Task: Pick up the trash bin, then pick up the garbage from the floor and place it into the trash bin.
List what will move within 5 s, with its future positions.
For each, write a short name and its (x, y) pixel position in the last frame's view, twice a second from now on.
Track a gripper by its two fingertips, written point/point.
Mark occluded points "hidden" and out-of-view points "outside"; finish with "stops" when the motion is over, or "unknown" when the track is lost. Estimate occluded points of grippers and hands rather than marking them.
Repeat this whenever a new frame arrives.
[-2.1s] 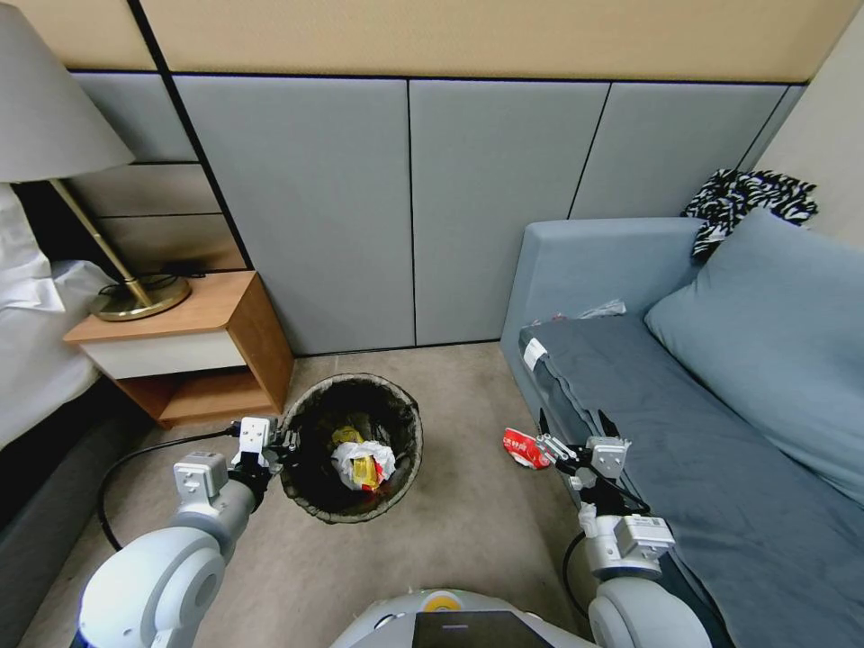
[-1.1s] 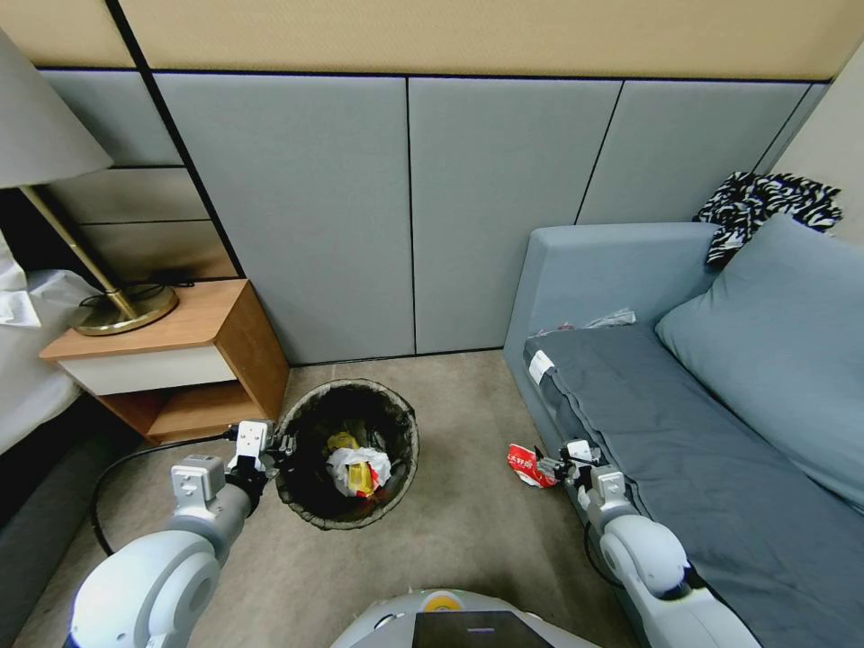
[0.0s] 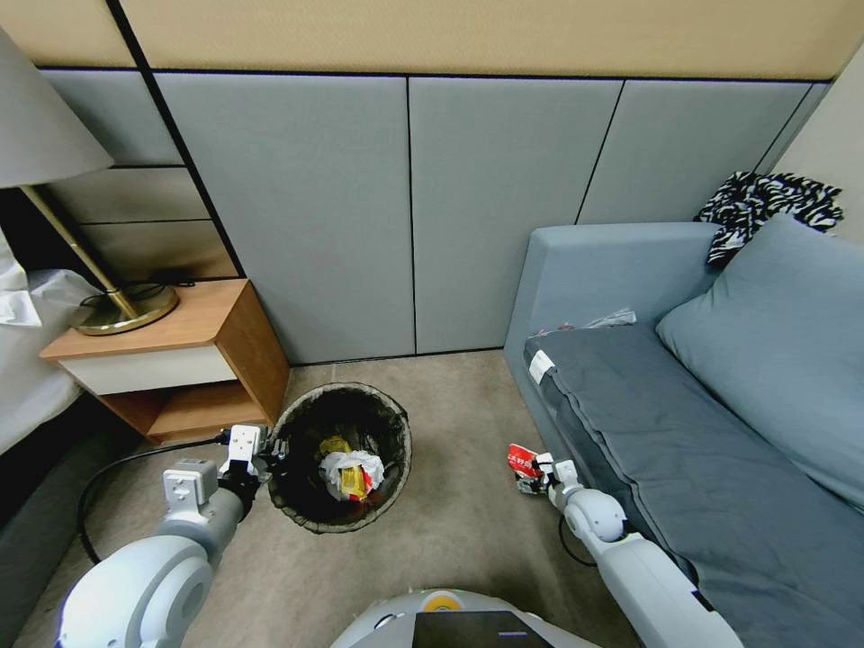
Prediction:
red and white wrapper: (533, 467) (533, 467) (533, 467) (531, 472) (531, 474) (537, 441) (531, 379) (485, 354) (425, 385) (366, 416) (345, 440)
right gripper: (514, 474)/(544, 459) (504, 475)/(535, 462) (508, 477)/(533, 463) (514, 473)/(526, 466) (519, 471)/(524, 468) (532, 443)/(536, 440) (528, 383)/(532, 379) (484, 361)/(488, 357) (426, 394)/(430, 389) (368, 426)/(372, 420) (346, 448)/(350, 443)

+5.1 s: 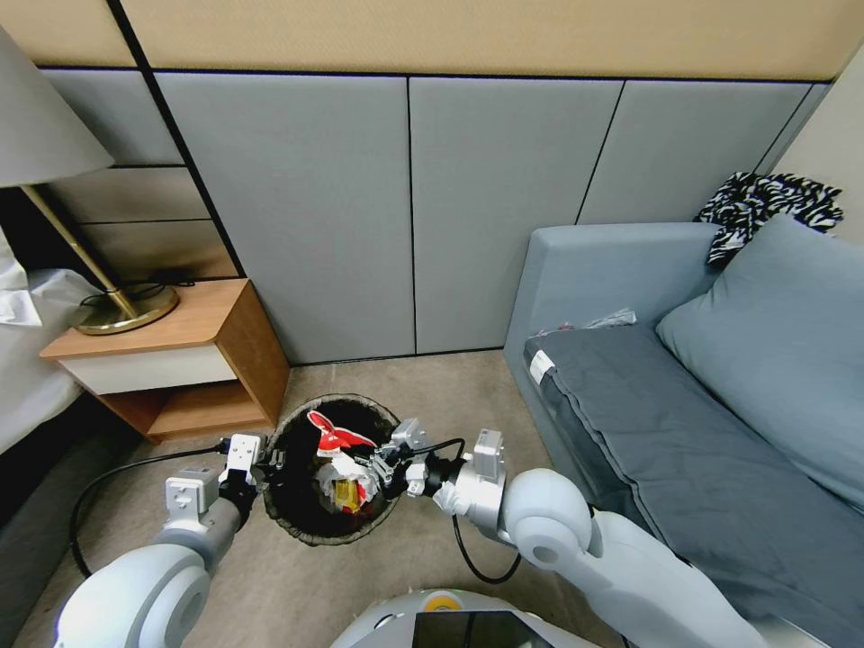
black lined trash bin: (335, 470) (335, 470) (337, 467) (339, 454) (340, 446) stops
red and white wrapper: (343, 444) (336, 483) (332, 488) (336, 474) stops
left gripper: (286, 458)/(281, 467) (286, 458)/(281, 467) (286, 456)/(281, 465) (288, 445)/(282, 454) stops
right gripper: (343, 452)/(347, 447) (351, 458)/(370, 424) (379, 438)/(410, 397) (471, 377)/(522, 353) (524, 383)/(581, 371) (535, 402)/(597, 400) (537, 405)/(599, 404) (535, 409)/(594, 406) (532, 409)/(591, 406) stops

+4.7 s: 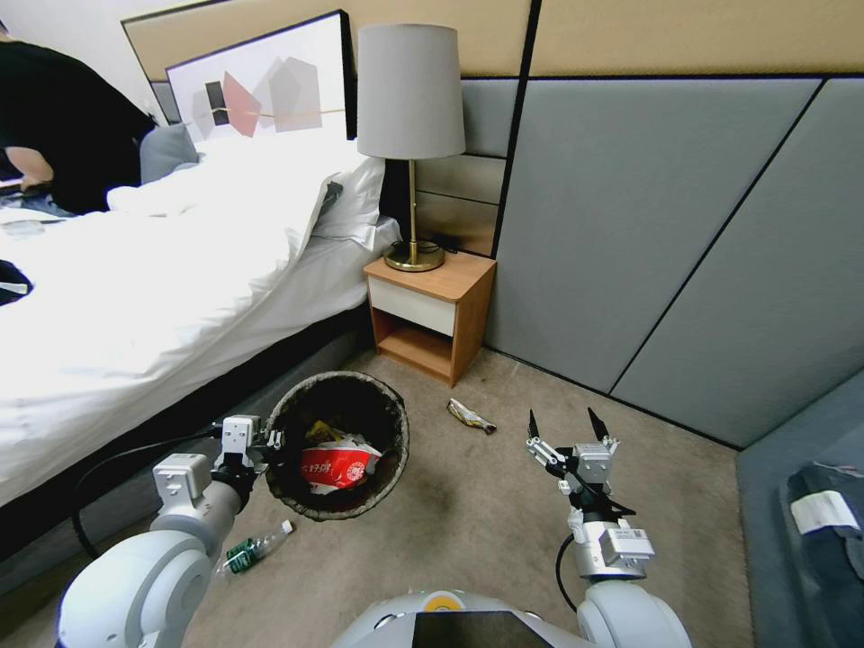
black lined trash bin: (337, 445) (335, 450) (328, 462) (328, 467) (328, 470) stops
red and white wrapper: (336, 466) (333, 470) (327, 483) (328, 489) stops
left gripper: (283, 437)/(278, 447) (282, 441)/(277, 451) (275, 454)/(270, 463) (274, 460)/(269, 470) stops
right gripper: (531, 409)/(589, 408) (529, 406)/(582, 406) (525, 392)/(568, 393) (495, 392)/(528, 389) (478, 401)/(505, 394) (465, 410)/(488, 400) (461, 420)/(482, 408) (463, 427)/(482, 414) (468, 427)/(484, 415) stops

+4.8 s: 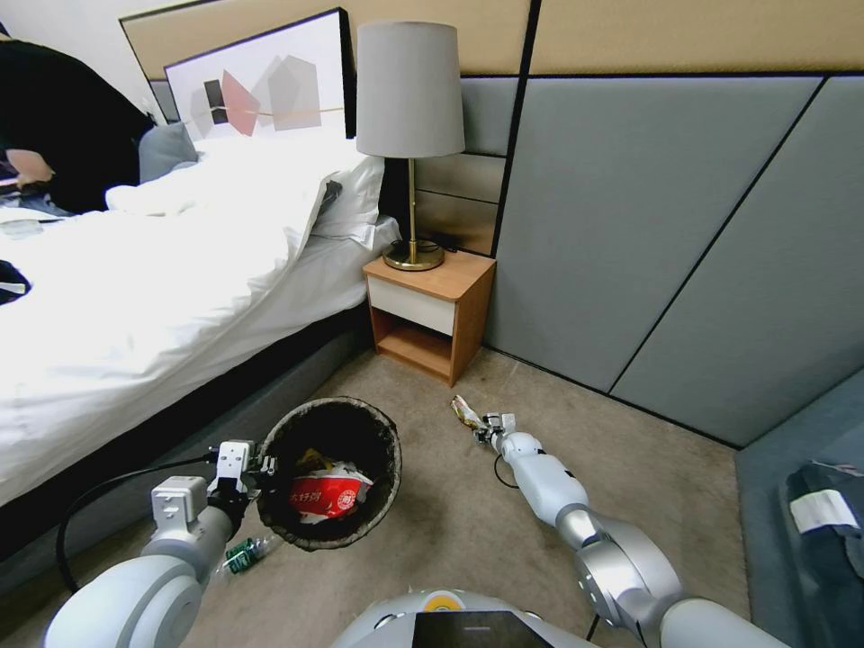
yellow snack wrapper: (470, 414) (467, 411) (465, 409) (466, 407) (463, 407) (459, 413) (454, 409) (452, 397) (452, 373) (439, 346) (413, 329)
right gripper: (474, 427)/(482, 420) (475, 425)/(481, 420) (477, 423)/(481, 419) (480, 417)/(483, 413) (479, 406)/(481, 402) (475, 404)/(478, 400) (466, 396)/(468, 393) (466, 382)/(468, 379) (467, 357)/(470, 355) (459, 327)/(462, 324) (437, 304)/(440, 301)

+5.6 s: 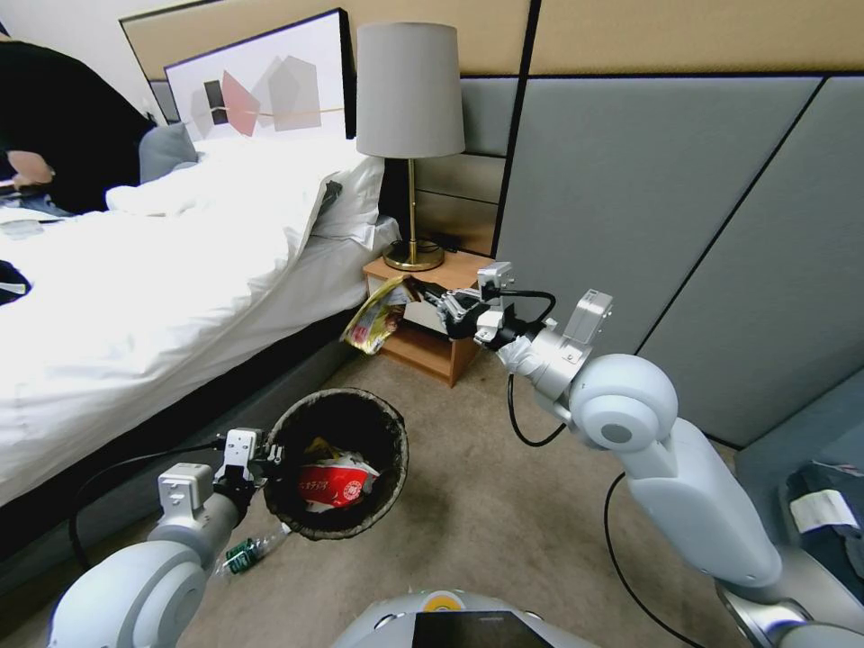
yellow snack wrapper: (377, 315) (325, 347) (312, 407) (322, 422) (341, 427) (340, 456) (341, 474) (350, 477) (355, 477) (358, 475) (361, 471)
right gripper: (404, 283)/(408, 278) (359, 308)/(363, 302) (341, 367)/(345, 361) (347, 385)/(352, 380) (360, 395)/(365, 389) (369, 410)/(374, 393) (375, 414)/(388, 382) (379, 409)/(406, 363) (439, 405)/(479, 372) (513, 401)/(567, 387) (535, 411)/(597, 406)

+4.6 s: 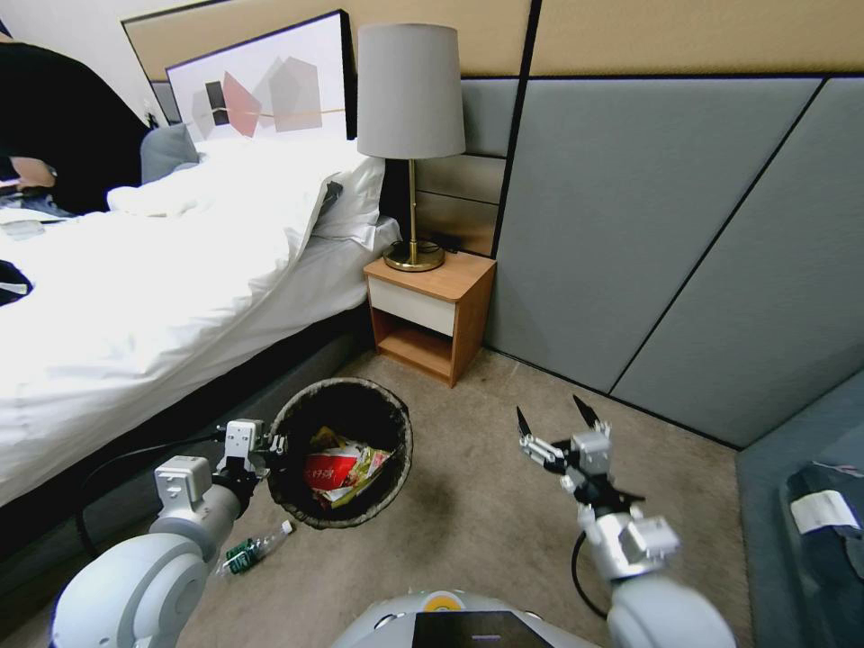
right gripper: (517, 406)/(572, 394) (540, 412)/(603, 409) (556, 409)/(622, 409) (560, 411)/(623, 412) (561, 412)/(623, 413) (559, 412)/(620, 413) (557, 412)/(617, 413) (554, 412)/(615, 413) (553, 411)/(614, 412) (551, 410)/(611, 412) (544, 409)/(601, 411)

